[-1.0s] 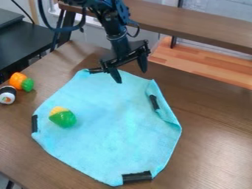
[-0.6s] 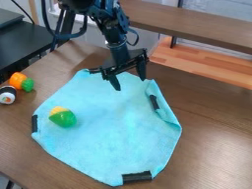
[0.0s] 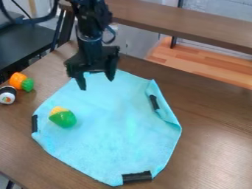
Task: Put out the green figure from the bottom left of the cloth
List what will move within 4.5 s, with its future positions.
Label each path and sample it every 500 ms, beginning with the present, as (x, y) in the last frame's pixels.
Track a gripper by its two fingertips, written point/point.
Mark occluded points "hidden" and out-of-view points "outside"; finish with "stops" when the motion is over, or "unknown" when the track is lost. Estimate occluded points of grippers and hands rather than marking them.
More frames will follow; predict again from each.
green and yellow toy corn: (63, 117) (63, 117) (63, 117) (62, 117) (57, 118) (57, 108) (58, 91) (59, 76) (57, 69) (55, 69)
black robot gripper: (83, 90)/(111, 81) (63, 112)/(92, 104) (56, 125)/(86, 116) (48, 126)/(77, 116) (45, 127)/(71, 117) (48, 117)/(69, 107) (51, 100)/(69, 89) (53, 84)/(66, 74) (52, 77)/(64, 68) (49, 76)/(61, 66)

